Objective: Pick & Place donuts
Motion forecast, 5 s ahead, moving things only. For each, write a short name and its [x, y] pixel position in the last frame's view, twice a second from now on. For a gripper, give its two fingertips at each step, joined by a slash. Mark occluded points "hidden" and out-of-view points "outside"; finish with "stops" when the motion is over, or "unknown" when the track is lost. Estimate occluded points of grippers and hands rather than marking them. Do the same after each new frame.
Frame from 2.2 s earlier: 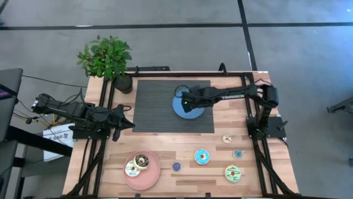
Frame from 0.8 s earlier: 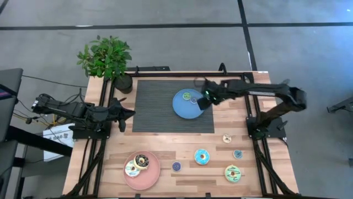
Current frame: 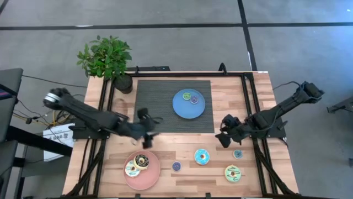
robot's left gripper: [159, 123]/[160, 132] [182, 158]/[183, 167] [181, 163]/[182, 175] [181, 160]/[182, 173] [177, 160]/[179, 173] [176, 164]/[177, 172] [177, 163]/[178, 169] [154, 174]/[157, 181] [164, 171]/[169, 176] [188, 136]/[192, 142] [184, 104]/[187, 108]
robot's right gripper: [216, 136]/[220, 130] [223, 140]/[225, 133] [225, 143]/[226, 135] [224, 143]/[226, 135] [224, 143]/[226, 135] [224, 143]/[226, 135] [224, 143]/[226, 135] [224, 143]/[226, 135] [222, 141]/[224, 133] [219, 140]/[222, 133] [219, 138]/[222, 132]

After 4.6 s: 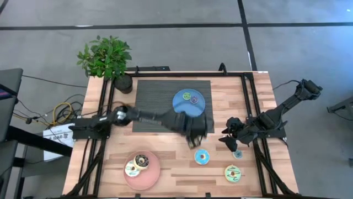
large blue sprinkled donut: [202, 156] [202, 156] [202, 156] [202, 156] [202, 156] [202, 156] [202, 156] [202, 156] hidden [199, 157] [182, 159]
robot's left gripper: [189, 129]/[192, 134] [183, 101]/[186, 106] [180, 101]/[183, 105] [178, 99]/[183, 106] [194, 114]/[198, 122] [186, 154]/[186, 156] [153, 155]/[153, 155] [135, 145]/[135, 145] stops
robot's right gripper: [219, 140]/[222, 133] [218, 137]/[221, 131] [215, 128]/[219, 124] [214, 127]/[219, 123] [216, 134]/[220, 129] [215, 136]/[219, 131] [202, 135]/[205, 129] [207, 150]/[212, 142] [202, 157]/[208, 150] [201, 157]/[206, 150] [195, 156]/[198, 154]

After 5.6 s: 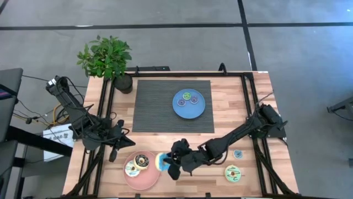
large blue sprinkled donut: [163, 162] [149, 172] [145, 178] [145, 179] stops
robot's left gripper: [136, 144]/[136, 144] [135, 144]/[135, 144] [134, 146]/[134, 146] [134, 146]/[134, 146] [134, 146]/[134, 146] [134, 146]/[134, 146] [134, 146]/[134, 146] [135, 145]/[135, 145] [138, 137]/[138, 137] [141, 130]/[141, 130] [140, 127]/[140, 127]
robot's right gripper: [164, 160]/[165, 157] [152, 167]/[154, 164] [147, 174]/[149, 171] [147, 176]/[149, 173] [146, 177]/[149, 172] [144, 177]/[150, 169] [153, 175]/[159, 166] [182, 184]/[186, 173] [218, 152]/[224, 144] [227, 143]/[233, 137] [224, 141]/[232, 137]

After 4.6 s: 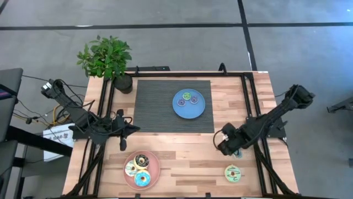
robot's right gripper: [225, 144]/[231, 138] [223, 141]/[230, 137] [222, 141]/[230, 137] [222, 141]/[229, 137] [222, 141]/[229, 137] [222, 141]/[229, 136] [214, 145]/[221, 140] [215, 147]/[221, 142] [216, 148]/[222, 142] [213, 149]/[220, 143] [212, 150]/[221, 142]

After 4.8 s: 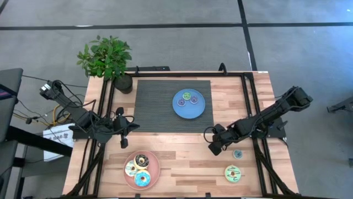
robot's right gripper: [212, 149]/[220, 141] [212, 149]/[221, 143] [214, 149]/[223, 144] [213, 150]/[221, 143] [213, 148]/[219, 144] [210, 140]/[214, 138] [182, 108]/[185, 105] [183, 111]/[187, 108] [183, 110]/[190, 105] [198, 125]/[203, 118] [228, 156]/[236, 151]

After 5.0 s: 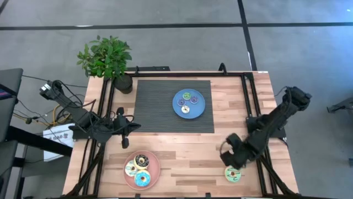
small light blue donut: hidden [238, 154] [238, 154] hidden hidden hidden hidden [195, 109] stops
robot's left gripper: [141, 126]/[141, 126] [141, 125]/[141, 125] [141, 125]/[141, 125] [141, 125]/[141, 125] [141, 125]/[141, 125] [141, 124]/[141, 124] [147, 122]/[147, 122] [138, 113]/[138, 113] [138, 117]/[138, 117] stops
robot's right gripper: [228, 156]/[236, 151] [236, 158]/[245, 155] [233, 156]/[243, 153] [234, 154]/[241, 152] [220, 144]/[225, 143] [196, 115]/[200, 113] [191, 109]/[196, 106] [192, 108]/[199, 104] [205, 109]/[212, 104] [221, 132]/[229, 126] [227, 152]/[235, 145]

